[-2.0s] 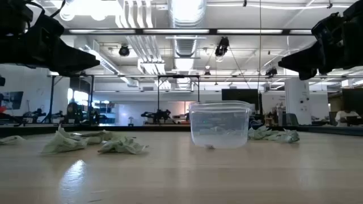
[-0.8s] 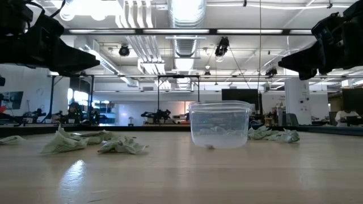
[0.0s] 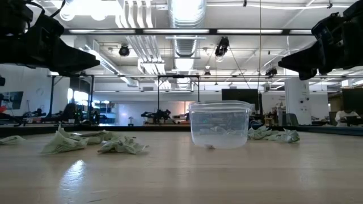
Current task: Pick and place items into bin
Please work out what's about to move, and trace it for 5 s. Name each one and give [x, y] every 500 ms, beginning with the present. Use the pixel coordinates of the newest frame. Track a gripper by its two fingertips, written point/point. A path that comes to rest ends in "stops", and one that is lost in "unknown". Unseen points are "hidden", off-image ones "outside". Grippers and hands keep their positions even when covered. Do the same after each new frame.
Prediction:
robot's left gripper: [96, 72]/[93, 69] [96, 72]/[93, 69] [96, 72]/[93, 69] [98, 48]/[95, 42] [97, 52]/[92, 46] [101, 72]/[98, 68] [118, 81]/[120, 75] [56, 99]/[54, 101] [11, 116]/[6, 121] [13, 127]/[10, 131] outside
robot's right gripper: [281, 63]/[278, 66] [281, 62]/[279, 66] [279, 44]/[277, 49] [280, 40]/[277, 45] [278, 41]/[275, 44] [285, 30]/[280, 33] [283, 26]/[278, 29] [277, 40]/[273, 43] [274, 40]/[268, 43] [273, 44]/[267, 48] [272, 43]/[266, 47]

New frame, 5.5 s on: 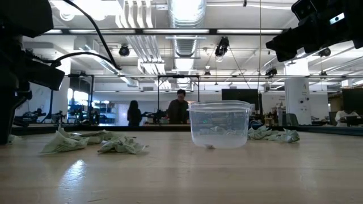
crumpled pale green wrapper: [8, 139] [8, 113] hidden hidden hidden hidden hidden hidden hidden hidden hidden
robot's left gripper: outside [5, 113]/[5, 113] outside outside outside outside outside [60, 88]/[51, 88] [63, 127]/[54, 130] [69, 131]/[60, 135] [65, 139]/[64, 140]
robot's right gripper: [272, 43]/[266, 46] [272, 43]/[266, 47] [272, 44]/[266, 47] [272, 44]/[266, 47] [272, 44]/[266, 47] [272, 44]/[266, 47] [272, 43]/[266, 47] [272, 43]/[266, 47] [272, 45]/[267, 48] [272, 45]/[267, 48] [270, 55]/[266, 58]

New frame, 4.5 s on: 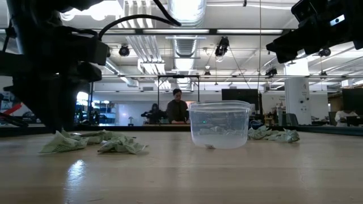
crumpled pale green wrapper: [69, 137] [71, 133] [73, 130] [69, 106] [59, 86] [20, 77] hidden hidden hidden hidden hidden
crumpled pale green wrapper: [259, 134] [259, 134] [259, 134] [259, 134] [259, 134] [259, 134] [259, 134] [259, 134] [259, 134] [258, 134] [255, 121]
robot's left gripper: [69, 131]/[60, 135] [65, 139]/[64, 140] [70, 128]/[70, 128] [69, 111]/[69, 111] [52, 83]/[52, 83] outside outside outside outside outside outside
robot's right gripper: [272, 45]/[267, 48] [270, 55]/[266, 58] [266, 96]/[263, 96] [263, 115]/[261, 113] [264, 117]/[262, 115] [262, 115]/[260, 114] [261, 115]/[259, 113] [260, 114]/[258, 113] [260, 121]/[257, 120] [260, 139]/[256, 137] [256, 129]/[256, 129]

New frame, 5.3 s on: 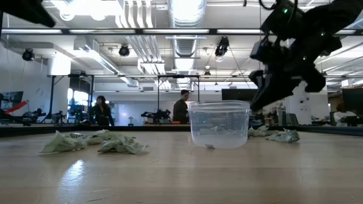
crumpled pale green wrapper: [252, 108] [252, 64] [233, 66] [227, 96] [222, 126] [220, 138] stops
crumpled pale green wrapper: [240, 134] [240, 134] [240, 134] [240, 134] [240, 134] [240, 134] [240, 134] [240, 134] [240, 132] [239, 120] [240, 78]
robot's left gripper: [55, 22]/[44, 19] [79, 48]/[75, 52] [78, 52]/[74, 56] [78, 53]/[74, 56] [78, 53]/[74, 56] [78, 54]/[73, 58] [78, 55]/[73, 58] stops
robot's right gripper: [251, 108]/[251, 108] [251, 66]/[251, 66] [231, 72]/[231, 72] [224, 88]/[223, 88] [221, 89]/[215, 87] [241, 111]/[238, 108] [242, 124]/[237, 123] [242, 137]/[236, 134] [242, 138]/[241, 137] [244, 122]/[244, 122] [246, 79]/[246, 79]

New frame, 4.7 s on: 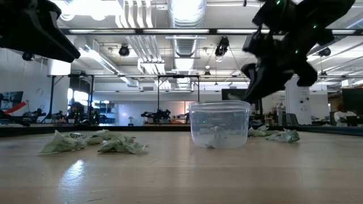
crumpled pale green wrapper: [238, 100] [241, 63] [227, 68] [226, 96] [224, 124] [223, 141] stops
crumpled pale green wrapper: [92, 138] [92, 138] [92, 138] [92, 138] [92, 138] [92, 138] [92, 138] [92, 138] [91, 122] [72, 97] [25, 54]
robot's left gripper: [77, 56]/[73, 59] [78, 57]/[73, 60] [78, 57]/[73, 60] [78, 57]/[73, 60] [73, 64]/[67, 67] [78, 91]/[71, 94] [93, 115]/[85, 116] [93, 138]/[85, 142] [90, 139]/[89, 139] [88, 99]/[88, 99] [21, 63]/[21, 63]
robot's right gripper: [244, 102]/[244, 102] [242, 69]/[242, 69] [230, 77]/[230, 77] [233, 77]/[232, 77] [230, 79]/[220, 79] [239, 68]/[231, 69] [250, 84]/[245, 84] [252, 88]/[248, 88] [254, 90]/[250, 89] [254, 91]/[251, 91] [255, 93]/[252, 93]

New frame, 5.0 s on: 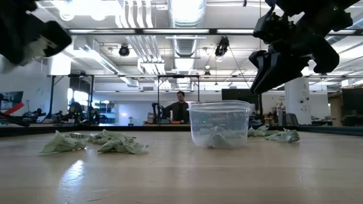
crumpled pale green wrapper: [278, 137] [278, 137] [278, 137] [278, 137] [278, 137] [278, 137] [280, 136] [281, 136] [269, 113] [256, 90] [243, 67]
robot's left gripper: [21, 63]/[21, 63] outside outside outside [19, 55]/outside [35, 53]/[19, 48] [38, 52]/[22, 49] [37, 54]/[22, 51] [41, 53]/[26, 50] [44, 53]/[30, 50] [47, 52]/[34, 50]
robot's right gripper: [255, 93]/[252, 93] [255, 93]/[252, 93] [256, 94]/[252, 93] [258, 98]/[255, 97] [273, 114]/[270, 113] [274, 124]/[270, 122] [277, 140]/[273, 138] [280, 140]/[278, 139] [266, 129]/[266, 129] [240, 99]/[240, 99] [238, 66]/[238, 66]

